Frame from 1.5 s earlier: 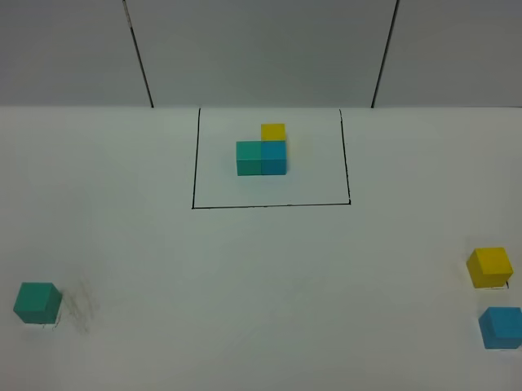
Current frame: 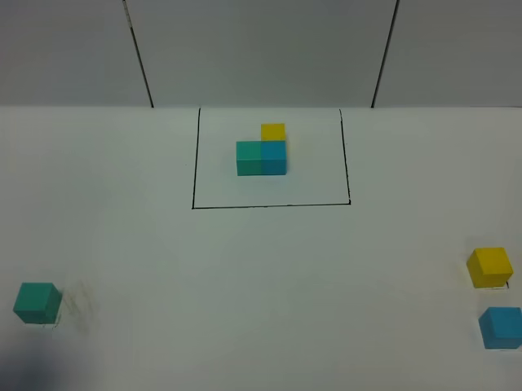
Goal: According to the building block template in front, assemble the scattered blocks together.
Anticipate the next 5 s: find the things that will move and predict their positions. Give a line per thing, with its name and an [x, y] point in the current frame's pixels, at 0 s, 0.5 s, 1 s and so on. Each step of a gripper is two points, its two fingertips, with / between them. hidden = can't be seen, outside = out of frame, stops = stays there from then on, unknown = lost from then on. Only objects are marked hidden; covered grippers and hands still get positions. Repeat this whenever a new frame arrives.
green block: [38, 303] [38, 303] [38, 303] [38, 303] [66, 287] [154, 250] [230, 272] [244, 287] [250, 287] stops
left gripper: outside outside outside [55, 300]/[0, 307] [79, 291]/[48, 287] [160, 263]/[144, 238] [231, 288]/[230, 257] [245, 307]/[245, 269] [251, 321]/[250, 259] outside outside

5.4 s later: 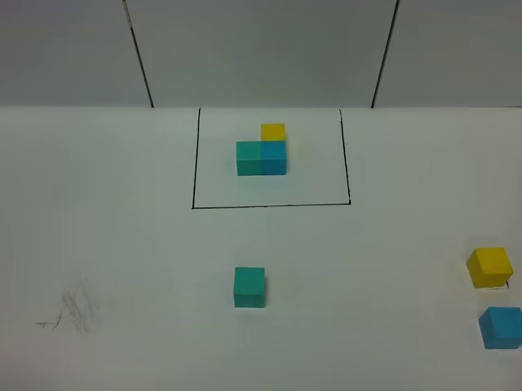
right gripper: outside outside outside outside outside outside outside outside [506, 274]/[520, 267] [491, 299]/[520, 293] [477, 324]/[520, 318]

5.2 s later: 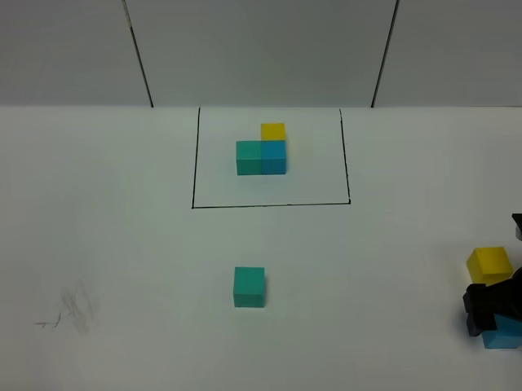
blue block: [502, 327] [506, 328] [481, 323] [396, 295] [328, 289] [301, 287] [287, 287] [281, 288] [276, 288] [275, 289] [278, 293]
right gripper: [473, 331]/[520, 325] [488, 334]/[520, 326] [470, 334]/[496, 312] [394, 312]/[406, 281] [328, 304]/[331, 273] [300, 303]/[302, 272] [286, 303]/[289, 272] [281, 303]/[283, 272] [276, 304]/[278, 273] [275, 305]/[278, 274] [281, 304]/[290, 266]

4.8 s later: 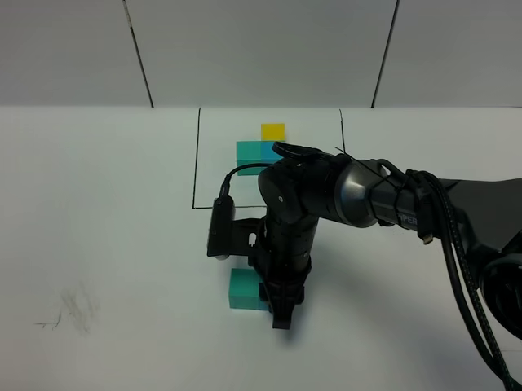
green block: [244, 288] [250, 293] [254, 296] stops
blue block: [275, 290] [280, 297] [284, 301] stops
yellow block: hidden hidden [489, 267] [489, 267] [489, 267] [489, 267] hidden hidden hidden [353, 202] [312, 220]
right gripper: [275, 305]/[277, 275] [289, 301]/[304, 257] [333, 248]/[378, 204] [419, 256]/[468, 232] [468, 269]/[520, 257] [466, 283]/[520, 270] [474, 282]/[513, 266] [483, 277]/[511, 258] [441, 232]/[473, 219] [354, 211]/[391, 207] [292, 228]/[333, 228]

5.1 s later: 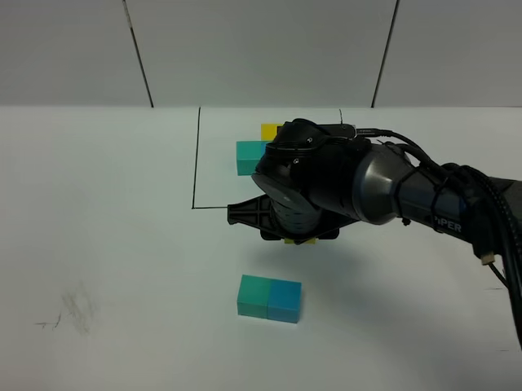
green block: [254, 296] [254, 296] [254, 296] [253, 299] [253, 304] [253, 307] [253, 309] stops
yellow block: [300, 226] [296, 254] [294, 258] [291, 268] [290, 275] hidden hidden [281, 275] stops
right gripper: [279, 234]/[321, 234] [275, 259]/[316, 261] [273, 262]/[314, 266] [270, 272]/[312, 276] [268, 278]/[309, 281] [265, 280]/[306, 282] [254, 282]/[308, 281] [240, 285]/[312, 278] [238, 248]/[322, 231] [332, 196]/[400, 170] [484, 143]/[520, 110]

